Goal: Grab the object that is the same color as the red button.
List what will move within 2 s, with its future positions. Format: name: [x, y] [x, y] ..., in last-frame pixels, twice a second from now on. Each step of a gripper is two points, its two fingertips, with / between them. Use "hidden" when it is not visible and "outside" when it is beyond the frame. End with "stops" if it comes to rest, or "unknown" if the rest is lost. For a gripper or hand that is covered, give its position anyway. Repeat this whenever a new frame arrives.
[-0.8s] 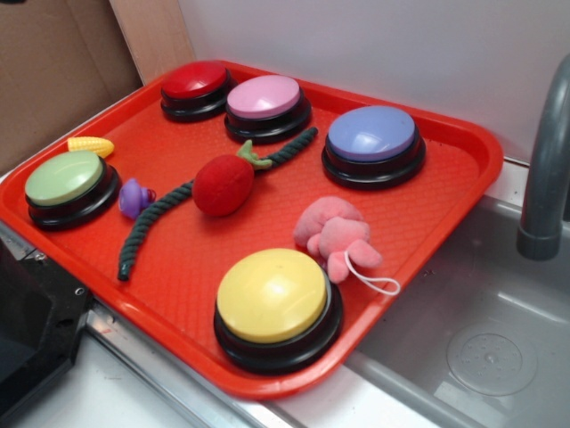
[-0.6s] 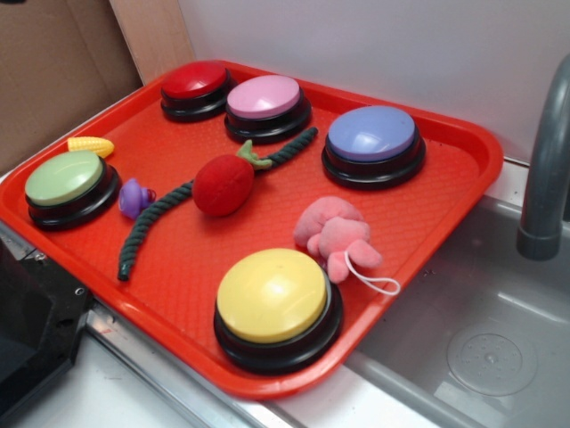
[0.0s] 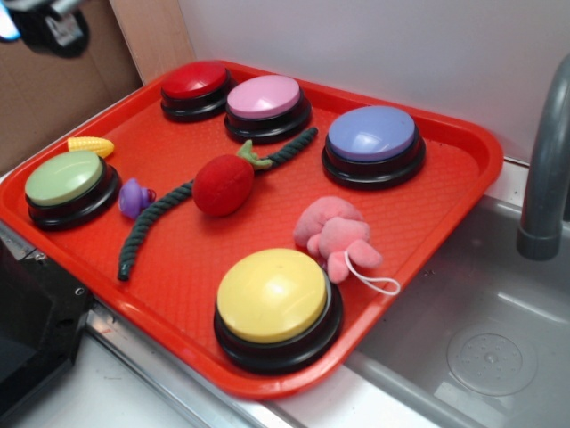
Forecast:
red plush strawberry: [227, 182] [227, 182] [226, 183] [223, 181] [192, 133]
robot's right gripper: [26, 41]/[76, 51] [117, 123]/[179, 132] [192, 185]/[252, 196] [211, 198]/[267, 209] [193, 159]/[230, 166]

